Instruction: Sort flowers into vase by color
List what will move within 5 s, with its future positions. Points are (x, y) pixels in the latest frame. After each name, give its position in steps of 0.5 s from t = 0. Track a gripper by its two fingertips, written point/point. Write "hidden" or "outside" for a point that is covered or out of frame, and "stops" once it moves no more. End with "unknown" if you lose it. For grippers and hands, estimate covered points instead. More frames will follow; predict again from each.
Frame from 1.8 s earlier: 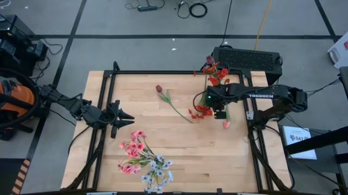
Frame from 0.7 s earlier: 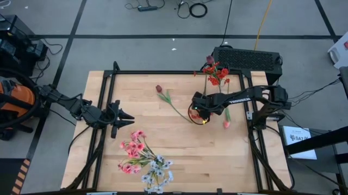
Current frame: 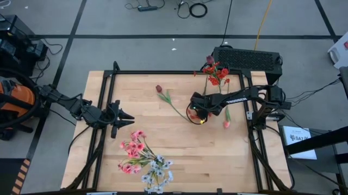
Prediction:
red flower bunch: (201, 105) (191, 118) (186, 118) (181, 119) (179, 119) (188, 109) (199, 98) (214, 84) (242, 67) (249, 61) (244, 55)
robot's left gripper: (134, 118)/(134, 122) (134, 118)/(134, 122) (134, 118)/(134, 122) (134, 118)/(134, 122) (134, 118)/(134, 122) (134, 118)/(134, 121) (134, 117)/(134, 121) (134, 119)/(134, 123) (135, 115)/(135, 119) (135, 113)/(135, 117) (135, 111)/(135, 115)
robot's right gripper: (205, 104)/(201, 101) (195, 121)/(192, 117) (181, 116)/(180, 113) (193, 121)/(191, 116) (191, 120)/(191, 119) (188, 113)/(188, 113) (185, 104)/(185, 104) (211, 97)/(211, 97) (235, 79)/(235, 79) (242, 74)/(242, 74) (240, 66)/(240, 66)

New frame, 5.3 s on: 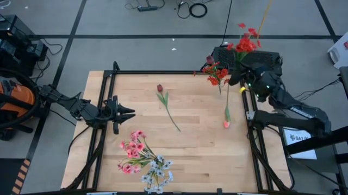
red flower bunch: (243, 49) (235, 54) (226, 62) (221, 66) (220, 67) (222, 68) stops
robot's right gripper: (236, 61)/(236, 61) (229, 63)/(229, 63) (222, 72)/(222, 72) (221, 76)/(221, 76) (218, 79)/(219, 77) (220, 81)/(222, 79) (226, 84)/(229, 82) (232, 96)/(234, 96) (225, 104)/(225, 104) (200, 111)/(200, 111) (206, 117)/(206, 117)

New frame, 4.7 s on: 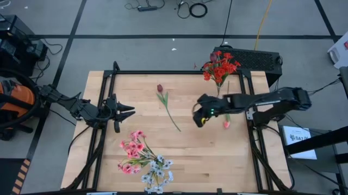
pink tulip: (227, 112) (227, 112) (227, 112) (227, 112) (227, 112) hidden (196, 127) (187, 127) (182, 129) (184, 130) (182, 136)
robot's right gripper: (194, 113)/(194, 113) (225, 118)/(225, 118) (233, 118)/(233, 118) (232, 121)/(230, 120) (230, 116)/(227, 114) (227, 119)/(225, 118) (196, 127)/(196, 126) (182, 125)/(182, 125) (180, 127)/(180, 127) (186, 128)/(186, 128) (184, 135)/(184, 135)

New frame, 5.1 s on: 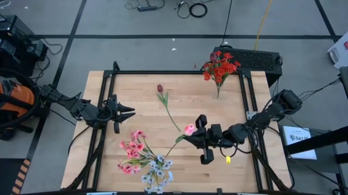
pink tulip: (182, 137) (179, 139) (171, 146) (165, 150) stops
robot's left gripper: (135, 110)/(135, 113) (135, 110)/(135, 113) (135, 110)/(135, 114) (135, 110)/(135, 114) (135, 110)/(135, 114) (135, 110)/(135, 114) (135, 110)/(135, 114) (135, 110)/(135, 114) (133, 100)/(135, 103) (141, 96)/(144, 98) (157, 97)/(159, 98)
robot's right gripper: (183, 136)/(183, 136) (181, 138)/(181, 138) (171, 145)/(171, 145) (165, 148)/(165, 148) (165, 147)/(165, 147) (164, 147)/(164, 147) (165, 150)/(166, 147) (183, 143)/(184, 136) (206, 133)/(209, 130) (204, 133)/(207, 130) (211, 122)/(213, 119)

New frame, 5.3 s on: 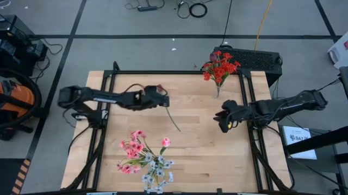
dark red tulip: (166, 103) (166, 103) (166, 103) (176, 96) (189, 87) (196, 84) (199, 86) (195, 87) (191, 98) (192, 106) (195, 108)
robot's left gripper: (162, 98)/(165, 98) (165, 104)/(168, 104) (163, 107)/(166, 107) (166, 105)/(167, 105) (186, 93)/(186, 93) (193, 91)/(193, 91) (194, 93)/(194, 93) (194, 94)/(194, 94) (194, 94)/(194, 94) (191, 94)/(191, 94) (165, 87)/(165, 87)
robot's right gripper: (213, 119)/(215, 115) (217, 121)/(219, 117) (219, 123)/(220, 118) (219, 123)/(220, 118) (213, 118)/(214, 114) (208, 102)/(209, 97) (201, 96)/(203, 89) (196, 92)/(199, 85) (192, 93)/(194, 88) (194, 94)/(194, 94) (200, 101)/(200, 101)

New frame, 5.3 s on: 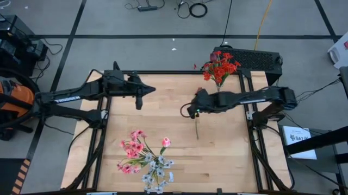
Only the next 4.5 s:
dark red tulip: (197, 109) (197, 109) (197, 109) (196, 110) (194, 112) (193, 121) (194, 121) (196, 116) (209, 101) (231, 82)
robot's left gripper: (155, 89)/(155, 89) (149, 97)/(149, 97) (149, 100)/(149, 100) (149, 101)/(149, 101) (148, 97)/(148, 98) (146, 111)/(146, 111) (143, 118)/(143, 119) (139, 116)/(139, 116) (136, 114)/(136, 115) (136, 114)/(136, 115)
robot's right gripper: (199, 104)/(199, 104) (197, 110)/(200, 109) (195, 111)/(201, 111) (196, 110)/(196, 110) (196, 117)/(196, 117) (196, 123)/(196, 123) (195, 123)/(195, 123) (199, 119)/(199, 119) (212, 109)/(212, 109) (230, 90)/(230, 90)

